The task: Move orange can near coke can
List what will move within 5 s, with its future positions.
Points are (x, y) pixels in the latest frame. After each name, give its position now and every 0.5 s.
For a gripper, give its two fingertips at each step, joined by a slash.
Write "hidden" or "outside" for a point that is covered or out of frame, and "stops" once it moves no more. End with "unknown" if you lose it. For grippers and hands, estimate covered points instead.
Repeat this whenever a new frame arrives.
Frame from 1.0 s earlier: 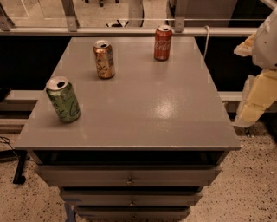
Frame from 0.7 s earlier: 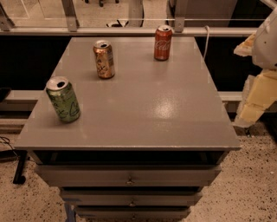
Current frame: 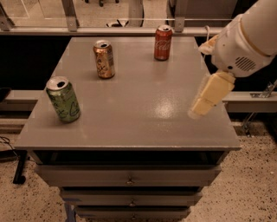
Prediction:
orange can: (104, 59) (104, 59) (104, 59) (104, 59) (104, 59) (104, 59) (104, 59) (106, 59) (112, 56) (131, 50) (149, 47)
robot gripper: (193, 115)/(200, 49) (159, 98)/(174, 42) (130, 87)/(153, 39) (113, 85)/(136, 43) (101, 82)/(124, 45) (99, 74)/(117, 46) (97, 67)/(110, 46) (98, 61)/(107, 46) (104, 58)/(114, 44) (124, 52)/(135, 36) (141, 49)/(153, 34)

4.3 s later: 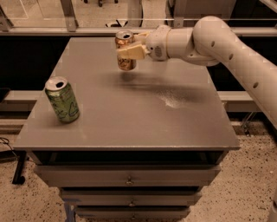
orange can: (126, 51) (143, 48) (161, 45) (181, 41) (195, 36) (191, 37) (188, 41) (184, 44) (183, 44) stops
robot gripper: (118, 53)/(129, 37) (135, 50)/(147, 35) (153, 48)/(165, 32) (172, 44)/(186, 28) (187, 38)/(199, 23) (183, 38)/(195, 26) (180, 41)/(192, 30) (177, 44)/(188, 33) (176, 44)/(187, 34) (173, 46)/(186, 33) (179, 47)/(198, 27)

